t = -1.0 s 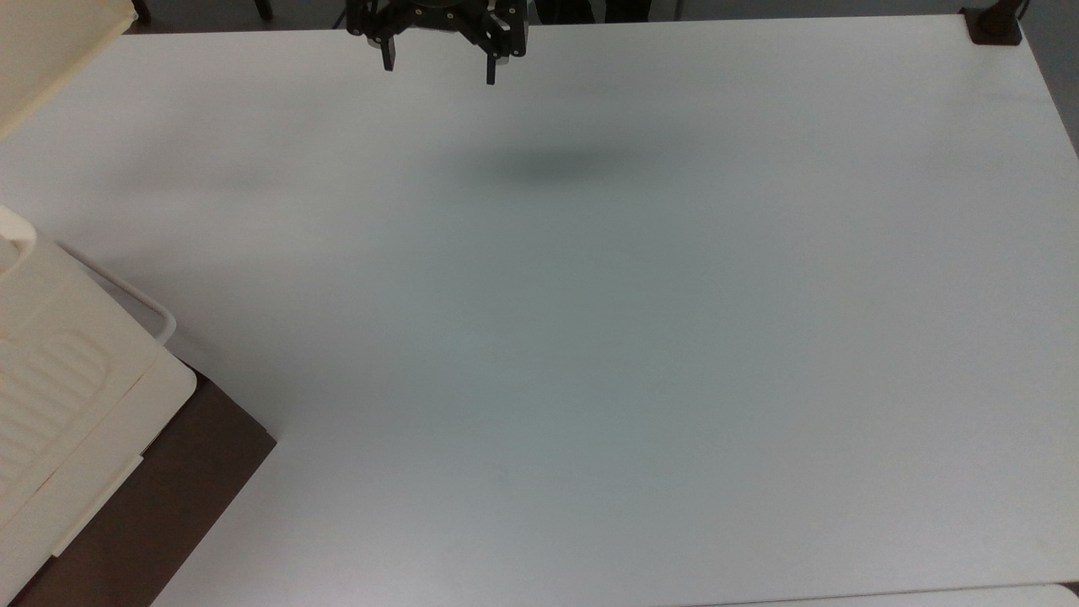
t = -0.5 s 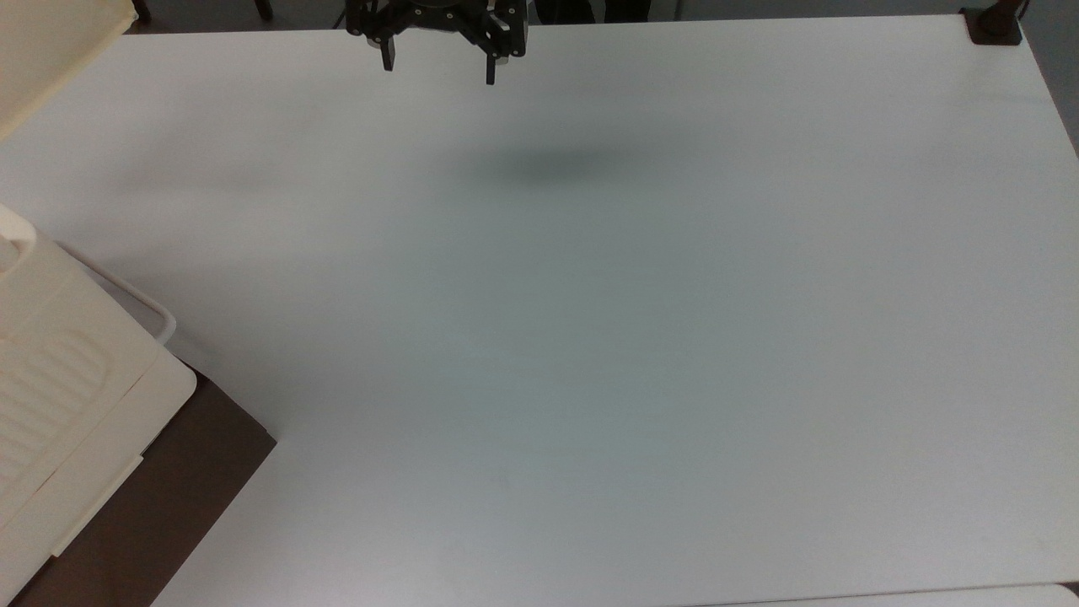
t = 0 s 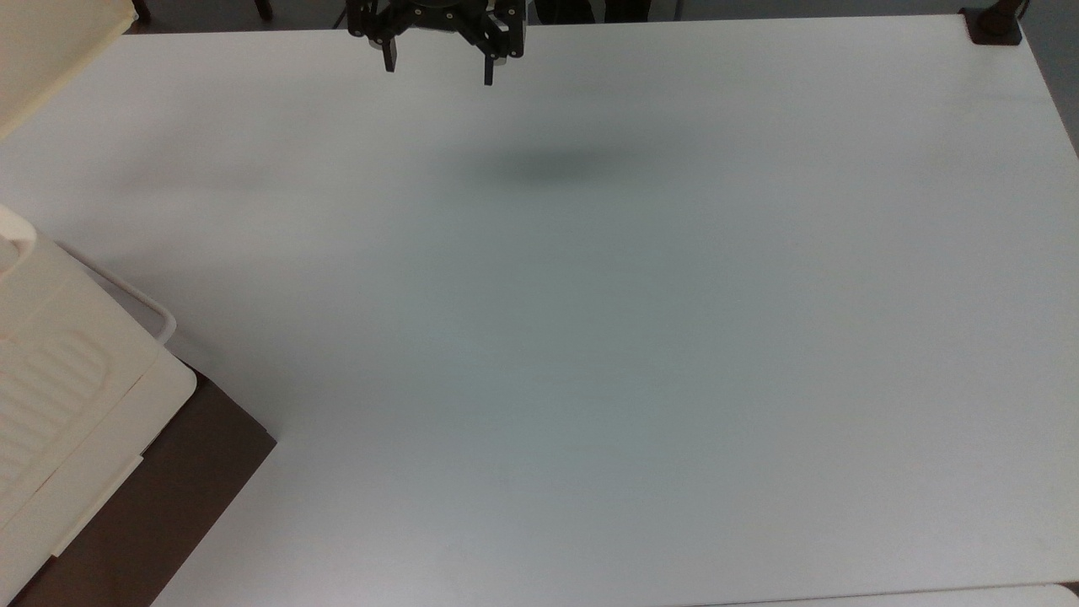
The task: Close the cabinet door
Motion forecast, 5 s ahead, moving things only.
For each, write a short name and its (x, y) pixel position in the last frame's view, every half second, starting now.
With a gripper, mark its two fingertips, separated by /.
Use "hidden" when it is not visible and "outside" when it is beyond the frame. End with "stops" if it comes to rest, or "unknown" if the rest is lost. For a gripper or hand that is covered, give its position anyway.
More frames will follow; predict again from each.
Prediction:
cream cabinet door with orange handle: (34, 51) (34, 51) (34, 51) (34, 51) (34, 51) (34, 51) (34, 51) (34, 51) (34, 51) (51, 61) (79, 112)
black two-finger gripper: (389, 69)/(489, 83) (418, 82)/(453, 87) (389, 68)/(398, 70) (302, 29)/(310, 30) outside outside outside outside outside outside (20, 37)/(34, 34)

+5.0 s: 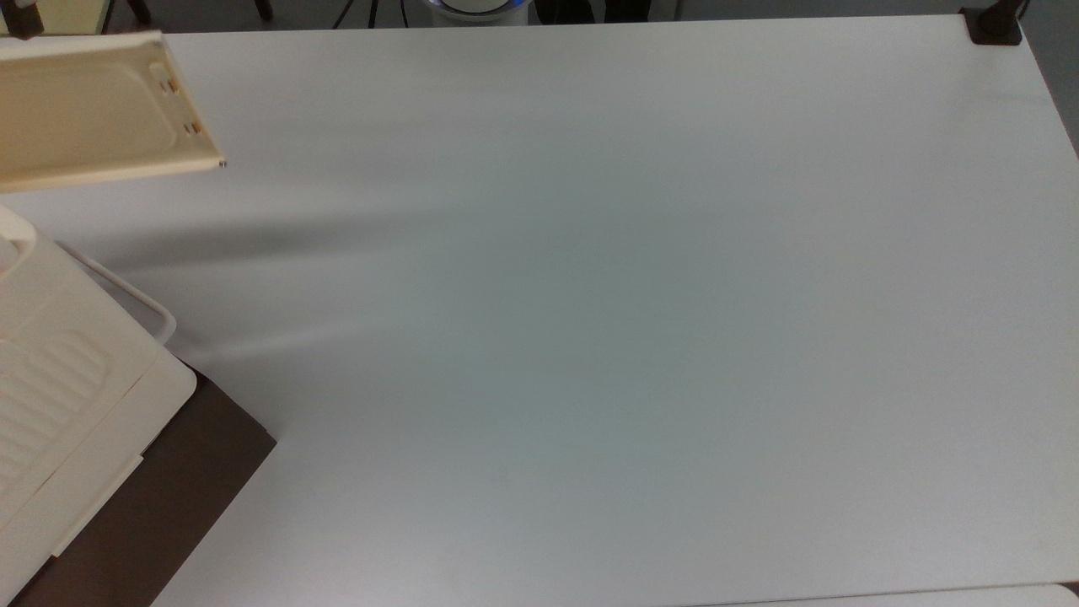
cream cabinet door with orange handle: (81, 115) (78, 168) (70, 230) (58, 256) (48, 269) stops
black two-finger gripper: (20, 37)/(34, 34) (4, 77)/(10, 73) outside outside outside outside (64, 209)/(76, 209) (294, 151)/(307, 151) (396, 89)/(432, 89) (387, 85)/(491, 85) (393, 83)/(501, 88)

